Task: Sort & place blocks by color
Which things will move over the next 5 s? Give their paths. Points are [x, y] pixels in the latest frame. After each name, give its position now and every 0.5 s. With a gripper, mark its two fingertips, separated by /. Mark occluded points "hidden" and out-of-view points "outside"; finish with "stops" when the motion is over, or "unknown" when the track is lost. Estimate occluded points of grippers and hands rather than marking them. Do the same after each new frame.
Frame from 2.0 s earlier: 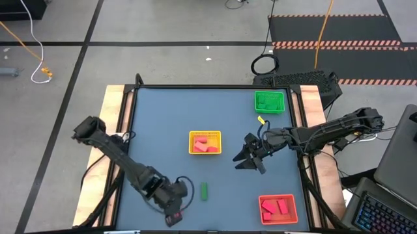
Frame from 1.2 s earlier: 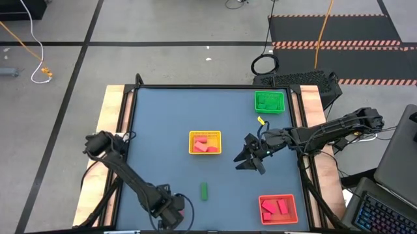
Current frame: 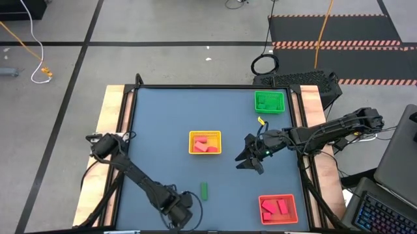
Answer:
pink block: hidden hidden [221, 146] [227, 142] [228, 145] [228, 143] [229, 141] [248, 154] [270, 176] [278, 194] [275, 208]
robot's left gripper: [177, 210]/[178, 213] [203, 184]/[204, 186] [223, 147]/[224, 149] [230, 141]/[231, 143] [228, 145]/[229, 147] [229, 138]/[231, 140] [228, 137]/[232, 144] [219, 127]/[226, 137] [204, 96]/[211, 102] [202, 78]/[208, 83] [205, 78]/[211, 83]
robot's right gripper: [236, 166]/[235, 160] [235, 159]/[230, 152] [234, 144]/[229, 137] [231, 137]/[229, 130] [231, 130]/[229, 123] [228, 136]/[226, 129] [228, 136]/[227, 134] [245, 155]/[244, 153] [267, 175]/[267, 174] [273, 190]/[274, 189] [271, 206]/[272, 205]

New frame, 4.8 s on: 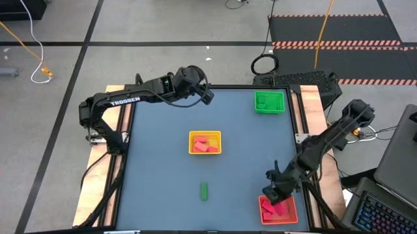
green block: [204, 191] [204, 191] [204, 191] [204, 191] [204, 191] [204, 191] [204, 191] [202, 191] [214, 186] [229, 149] [235, 139]
robot's left gripper: [205, 78]/[211, 83] [206, 81]/[212, 87] [213, 107]/[217, 112] [203, 153]/[208, 158] [203, 184]/[211, 186] [200, 191]/[208, 193] [200, 186]/[208, 188] [199, 186]/[206, 187] [212, 185]/[215, 186] [226, 140]/[229, 140] [237, 132]/[240, 132]
robot's right gripper: [273, 205]/[274, 204] [269, 207]/[276, 205] [266, 204]/[274, 201] [253, 178]/[256, 174] [247, 165]/[247, 160] [246, 167]/[246, 160] [249, 172]/[248, 165] [249, 172]/[248, 165] [249, 172]/[249, 165] [246, 161]/[244, 155] [238, 134]/[239, 129]

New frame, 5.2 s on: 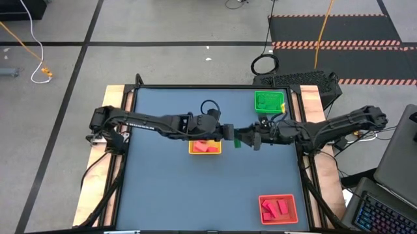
green block: [237, 138] [238, 134] [239, 132] [243, 130] [253, 119] [263, 108] [270, 102] [271, 104] stops
robot's left gripper: [236, 129]/[239, 129] [238, 125]/[241, 125] [238, 124]/[241, 124] [239, 126]/[241, 126] [239, 125]/[246, 127] [230, 108]/[234, 109] [226, 117]/[228, 120] [226, 119]/[228, 123] [226, 120]/[228, 123] [218, 124]/[223, 128] [218, 126]/[223, 130]
robot's right gripper: [233, 138]/[234, 134] [237, 142]/[237, 137] [239, 142]/[239, 136] [237, 136]/[237, 133] [236, 132]/[237, 131] [249, 116]/[250, 116] [268, 102]/[270, 102] [271, 98]/[275, 98] [260, 102]/[264, 102] [259, 137]/[259, 136] [271, 171]/[270, 168]

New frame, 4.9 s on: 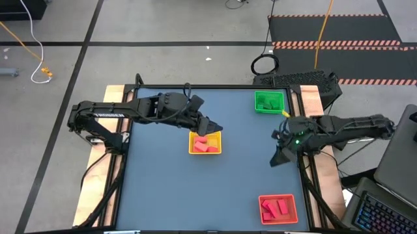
pink block: [272, 209] [272, 209] [272, 209] hidden hidden hidden hidden [278, 213] stops
robot's left gripper: [218, 125]/[223, 129] [214, 129]/[219, 136] [210, 130]/[214, 140] [211, 130]/[214, 140] [210, 131]/[214, 141] [210, 133]/[214, 143] [210, 133]/[214, 143] [209, 133]/[213, 143] [217, 133]/[216, 147] [220, 129]/[220, 132] [202, 125]/[202, 125]
robot's right gripper: [270, 166]/[270, 164] [269, 194]/[270, 190] [261, 211]/[263, 206] [266, 220]/[270, 216] [272, 216]/[277, 212] [267, 213]/[270, 210] [269, 212]/[273, 210] [266, 209]/[269, 207] [253, 179]/[253, 174] [262, 154]/[262, 153] [272, 151]/[272, 151]

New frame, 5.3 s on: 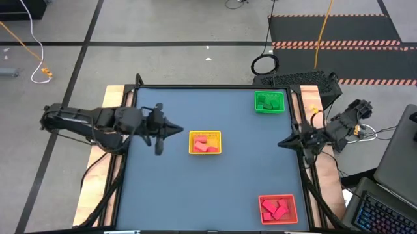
robot's left gripper: [185, 129]/[185, 129] [175, 132]/[175, 132] [168, 136]/[168, 136] [166, 136]/[166, 136] [166, 134]/[166, 134] [167, 134]/[167, 134] [167, 132]/[167, 132] [168, 134]/[168, 134] [167, 131]/[167, 131] stops
robot's right gripper: [277, 147]/[277, 147] [281, 142]/[281, 142] [274, 149]/[274, 149] [266, 154]/[266, 154] [264, 152]/[264, 152] [261, 147]/[261, 147] [261, 144]/[261, 144] stops

